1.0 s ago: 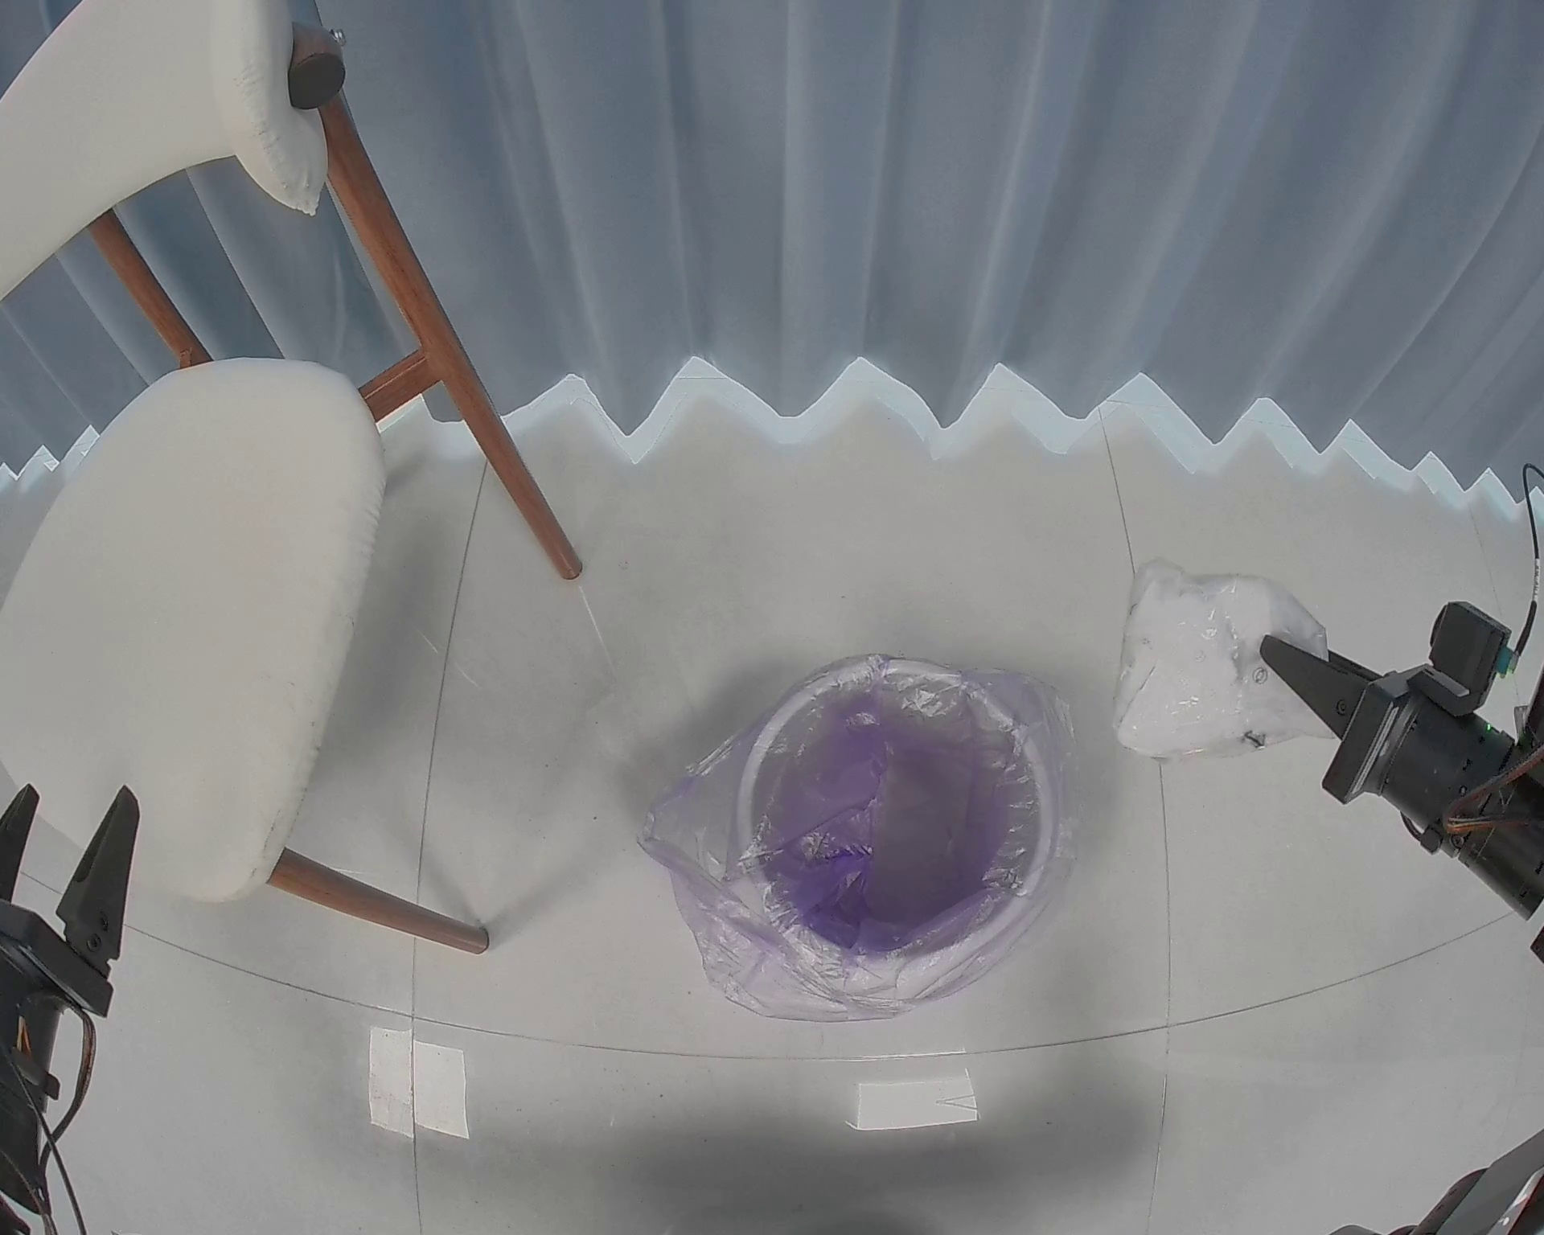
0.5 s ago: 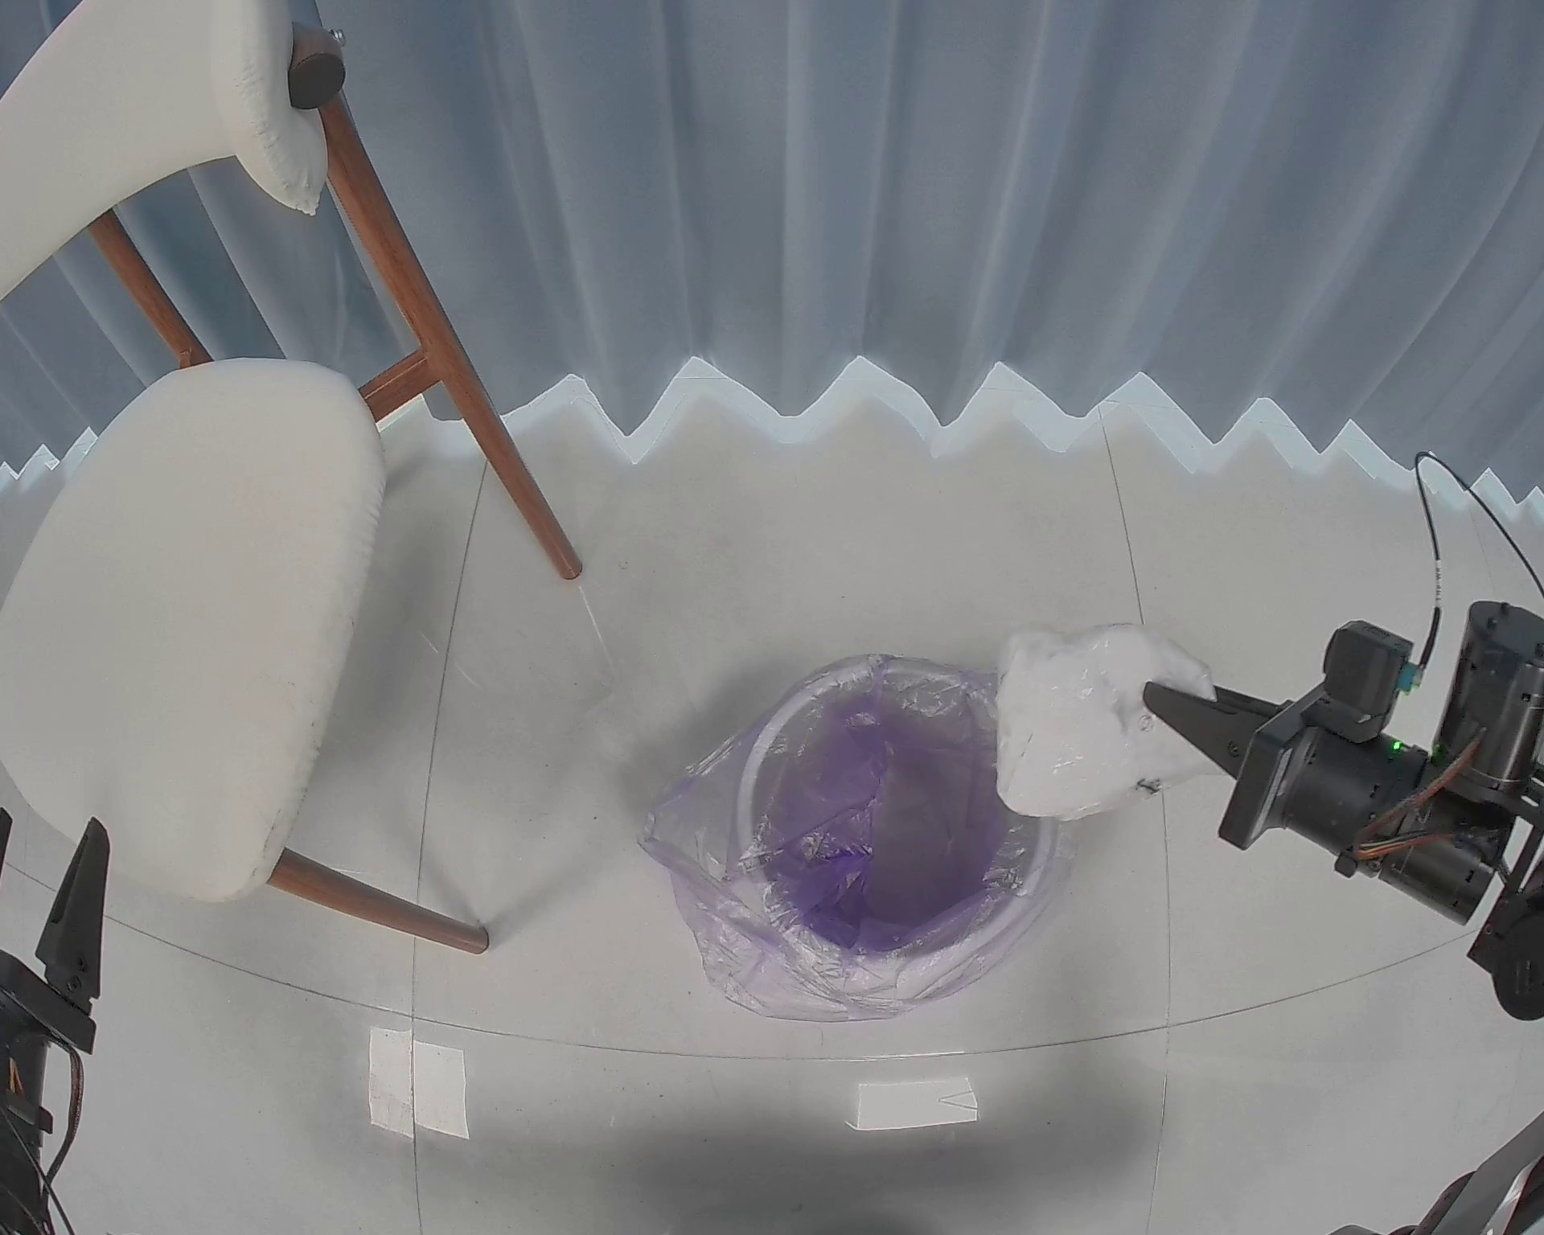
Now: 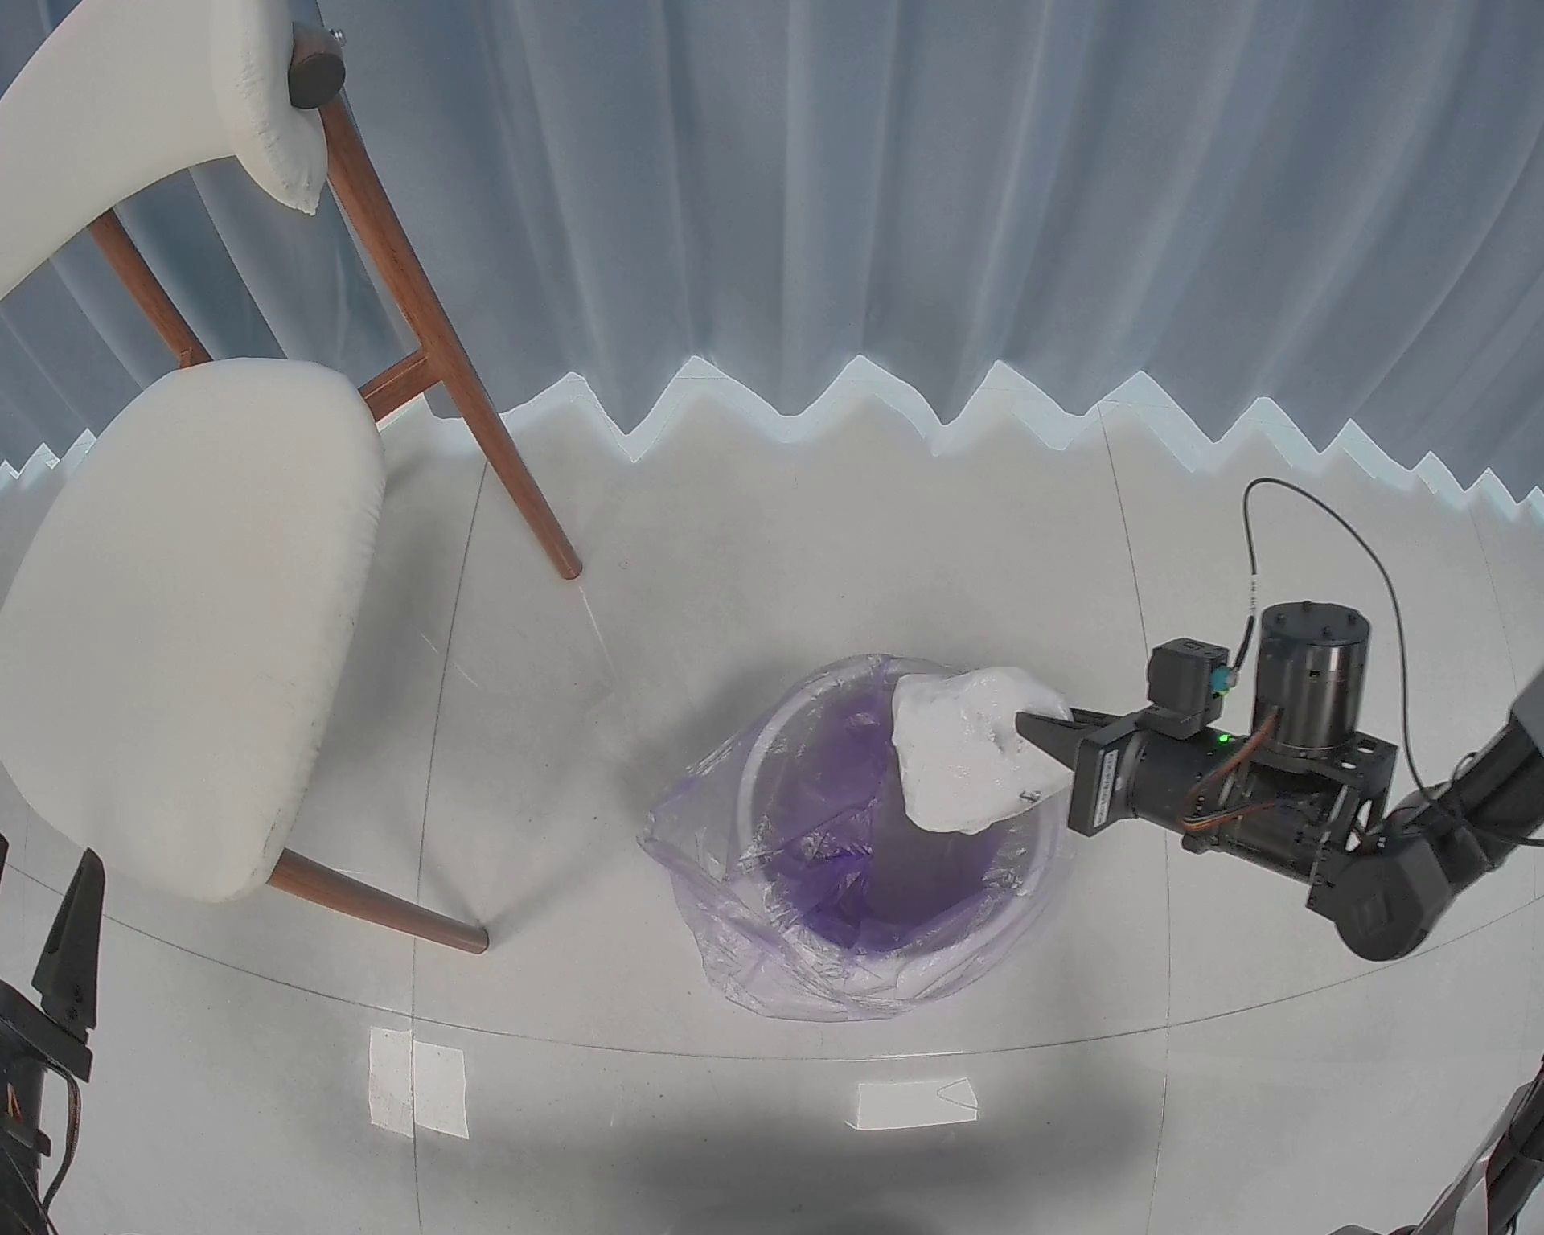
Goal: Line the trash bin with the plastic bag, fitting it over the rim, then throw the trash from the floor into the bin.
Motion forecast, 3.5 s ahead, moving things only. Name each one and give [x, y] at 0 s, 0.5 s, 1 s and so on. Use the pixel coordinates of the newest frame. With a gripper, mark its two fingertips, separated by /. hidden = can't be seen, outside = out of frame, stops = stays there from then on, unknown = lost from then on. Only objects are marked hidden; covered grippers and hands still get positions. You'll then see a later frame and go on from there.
crumpled white trash: [977, 748] [929, 783] [890, 810] stops
robot's left gripper: [4, 842]/[93, 862] [0, 925]/[94, 947] outside/[85, 995] [33, 1013]/[135, 1052] [38, 1017]/[144, 1064] [77, 1027]/[193, 1106] [23, 1025]/[122, 1051] [76, 1038]/[186, 1099]
robot's right gripper: [1025, 725]/[1033, 722] [941, 759]/[968, 748] [932, 741]/[1032, 709] [1245, 668]/[1333, 658] [1436, 863]/[1509, 823] [1445, 1033]/[1528, 978] stops

